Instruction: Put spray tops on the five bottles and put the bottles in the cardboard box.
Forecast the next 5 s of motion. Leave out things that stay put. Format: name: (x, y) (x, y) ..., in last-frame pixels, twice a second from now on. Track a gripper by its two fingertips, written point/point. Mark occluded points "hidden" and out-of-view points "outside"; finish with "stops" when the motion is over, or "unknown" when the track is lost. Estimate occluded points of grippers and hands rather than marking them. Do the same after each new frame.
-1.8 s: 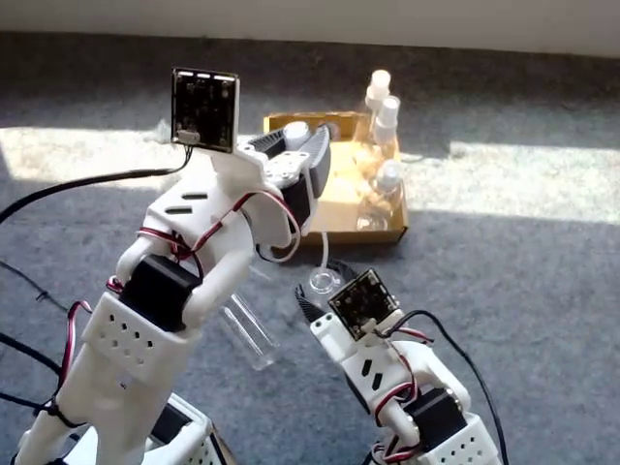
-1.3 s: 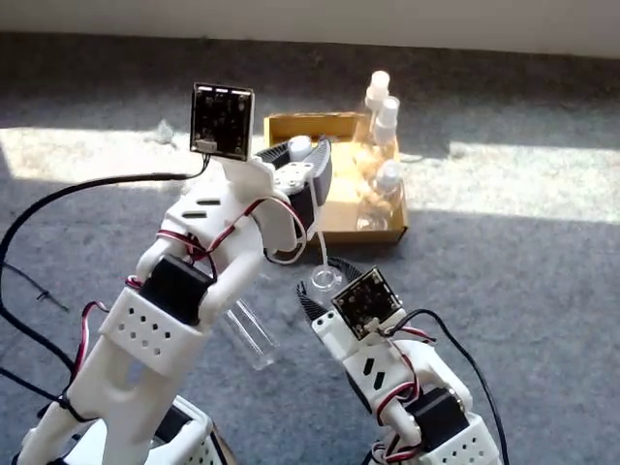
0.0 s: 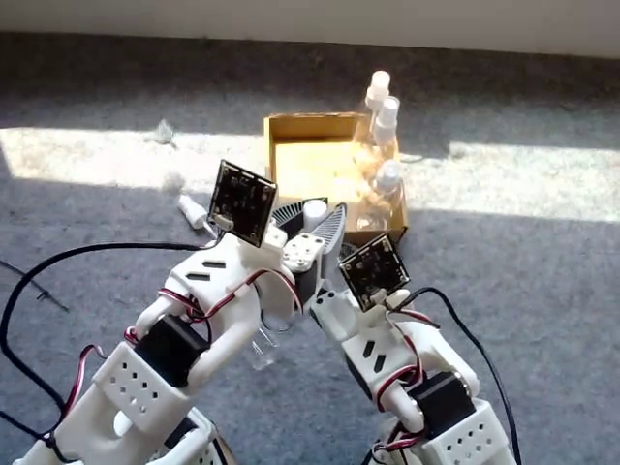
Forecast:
white spray top with tube: (321, 237) (322, 242) (324, 247) (327, 255) (327, 255) (323, 238) (299, 152) (285, 83) (310, 78) (302, 86) (296, 86)
clear plastic bottle: (331, 285) (331, 285) (331, 286) (331, 286) (331, 286) (327, 270) (307, 190) (294, 125) (313, 123) (307, 129) (301, 128)
white spray top with tube: (387, 182) (387, 182) (387, 182) (387, 182) (387, 182) (387, 182) hidden hidden (395, 174) (399, 170) (399, 168)
left gripper: (326, 201)/(344, 204) (327, 199)/(352, 208) (328, 198)/(361, 212) (319, 183)/(356, 199) (283, 179)/(321, 192) (255, 176)/(290, 185) (215, 213)/(236, 216) (183, 243)/(193, 241) stops
right gripper: (304, 271)/(343, 245) (302, 269)/(342, 244) (300, 267)/(340, 243) (299, 266)/(340, 243) (299, 265)/(340, 243) (296, 247)/(336, 228) (278, 167)/(317, 151) (267, 101)/(306, 89) (286, 93)/(327, 89) (280, 104)/(322, 97) (273, 100)/(317, 95)

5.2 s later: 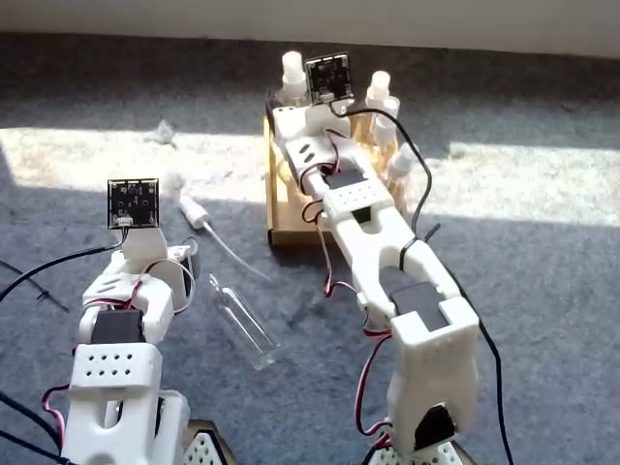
white spray top with tube: (294, 83) (294, 83) (293, 84) (291, 88) (296, 99) (301, 110) (301, 113) (300, 113) hidden hidden (300, 111)
clear plastic bottle: (298, 126) (298, 126) (297, 127) (296, 131) (299, 139) (301, 147) stops
clear plastic bottle: (384, 201) (384, 201) (383, 201) (383, 201) (383, 201) (383, 201) (383, 201) (383, 201) hidden hidden (373, 212)
white spray top with tube: (398, 168) (398, 168) (398, 168) (396, 168) (396, 168) (396, 168) (395, 168) (394, 168) hidden hidden (383, 198)
left gripper: (183, 243)/(193, 241) (183, 243)/(193, 241) (183, 243)/(193, 241) (183, 243)/(193, 241) (183, 243)/(193, 241) (183, 243)/(193, 241) (183, 243)/(193, 241) (183, 243)/(193, 241) (176, 242)/(186, 240) (108, 232)/(119, 230) outside
right gripper: (270, 94)/(315, 91) (270, 95)/(315, 92) (270, 96)/(314, 92) (269, 100)/(312, 94) (272, 105)/(316, 101) (274, 110)/(320, 108) (273, 109)/(322, 107) (272, 107)/(324, 105) (265, 48)/(318, 42) (226, 93)/(272, 79) (172, 253)/(205, 224)

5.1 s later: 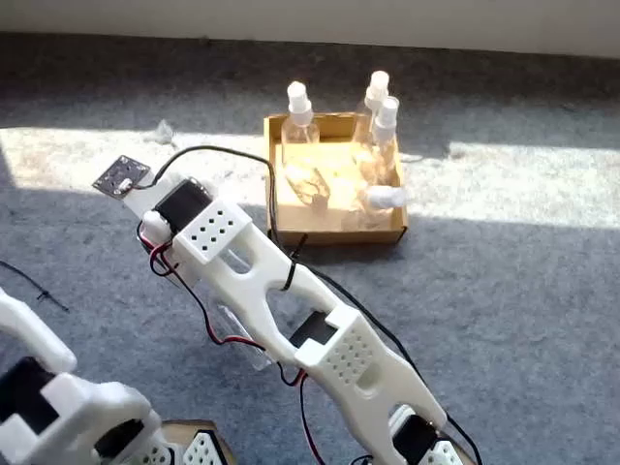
clear plastic bottle: (242, 324) (242, 324) (242, 324) (242, 324) (242, 324) (242, 324) (241, 325) (245, 319) (252, 309) hidden hidden
clear plastic bottle: (373, 212) (373, 212) (373, 212) (373, 212) (373, 212) (373, 212) (373, 212) (373, 212) (373, 211) (374, 209) (360, 213)
white spray top with tube: (383, 198) (384, 199) (385, 200) (385, 200) (385, 200) (385, 200) (385, 200) (385, 200) (393, 205) (414, 219) (429, 222)
right gripper: (172, 271)/(205, 242) (179, 297)/(211, 265) (210, 331)/(239, 299) (212, 324)/(245, 297) (211, 321)/(244, 295) (213, 324)/(245, 298) (217, 329)/(247, 305) (220, 321)/(248, 300) (275, 301)/(304, 287) (409, 292)/(440, 292) (494, 285)/(525, 294)

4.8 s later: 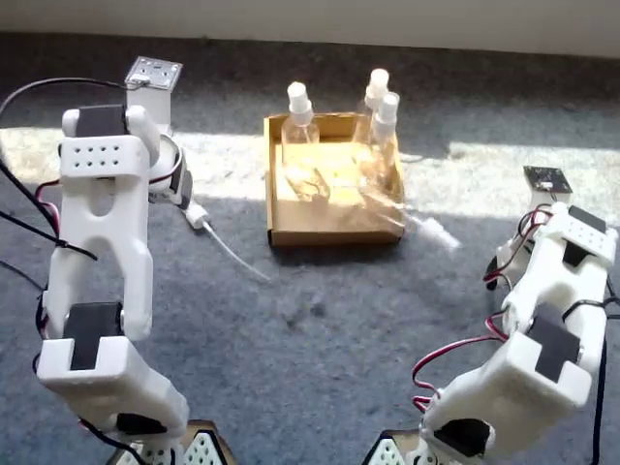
clear plastic bottle: hidden hidden hidden hidden (523, 278) (539, 296) (558, 301) (568, 308) (566, 307) (567, 308) (571, 312)
clear plastic bottle: (374, 208) (347, 217) (347, 217) (347, 217) (347, 217) (347, 217) (347, 217) (348, 217) (350, 216) hidden hidden
left gripper: (163, 205)/(183, 208) (176, 219)/(198, 222) (176, 214)/(197, 215) (175, 194)/(195, 191) (175, 203)/(196, 201) (200, 203)/(222, 211) (273, 195)/(293, 219) (329, 200)/(341, 231) (343, 201)/(352, 233) (354, 201)/(360, 234) (362, 201)/(367, 236)
right gripper: (490, 287)/(521, 295) (498, 284)/(529, 293) (498, 288)/(529, 297) (501, 278)/(533, 287) (495, 262)/(531, 267) (517, 278)/(550, 288) (540, 279)/(571, 291) (556, 284)/(586, 296) (550, 285)/(581, 298) (550, 288)/(582, 301) (557, 293)/(588, 306)

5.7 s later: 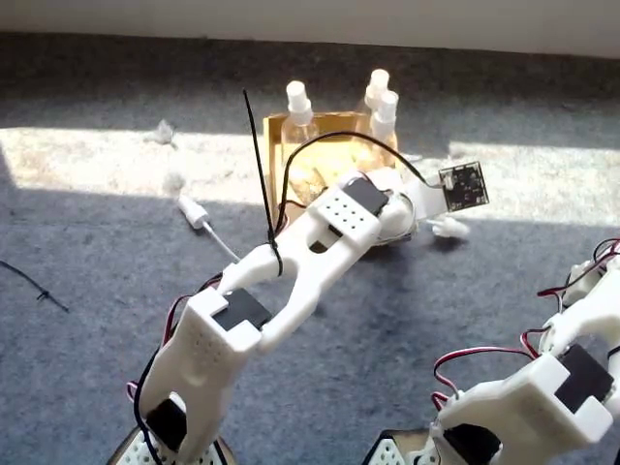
clear plastic bottle: (576, 318) (576, 318) (576, 318) (576, 318) (576, 318) (576, 318) (576, 318) (556, 330) (566, 335) (574, 338) (573, 336)
clear plastic bottle: hidden hidden hidden hidden hidden hidden hidden (180, 194) (174, 215) (170, 232) (170, 232)
white spray top with tube: (435, 225) (443, 232) (455, 224) (456, 205) (442, 191) (432, 190) stops
left gripper: (373, 201)/(378, 238) (374, 211)/(378, 234) (376, 201)/(386, 225) (372, 183)/(385, 206) (375, 161)/(391, 182) (385, 139)/(407, 157) (371, 163)/(396, 169) (196, 163)/(223, 164) (179, 184)/(205, 184) (174, 201)/(201, 201) (174, 201)/(201, 201)
right gripper: (566, 298)/(596, 312) (566, 298)/(596, 312) (566, 298)/(596, 312) (566, 298)/(596, 312) (566, 298)/(596, 312) (566, 298)/(596, 312) (564, 300)/(596, 314) (523, 276)/(573, 290) (477, 244)/(525, 241) (439, 222)/(481, 203) (438, 224)/(477, 207)

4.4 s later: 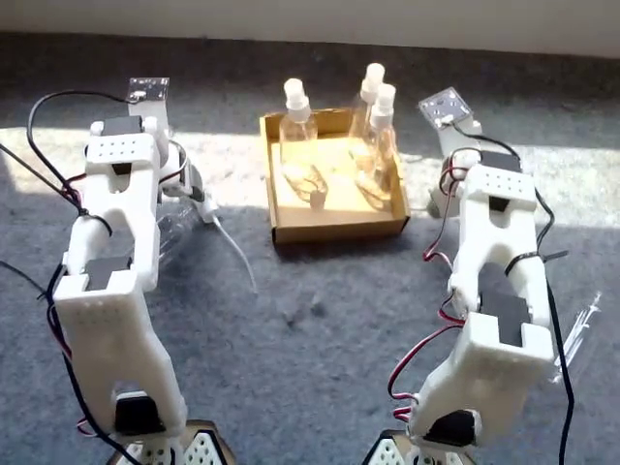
white spray top with tube: (432, 190) (432, 190) (432, 190) (430, 185) (427, 176) (427, 176) (427, 176) (427, 176) (429, 181) (431, 189) (433, 194)
left gripper: (174, 201)/(201, 201) (174, 201)/(201, 201) (174, 201)/(201, 201) (174, 201)/(200, 201) (173, 201)/(200, 201) (173, 201)/(200, 201) (169, 201)/(196, 200) (162, 204)/(199, 205) stops
right gripper: (441, 218)/(484, 200) (438, 224)/(477, 207) (437, 222)/(475, 206) (458, 238)/(496, 226) (492, 265)/(533, 260) (478, 209)/(519, 199) (445, 183)/(484, 193) (439, 167)/(469, 195) (439, 169)/(457, 194) (458, 171)/(470, 189) (486, 167)/(497, 186)

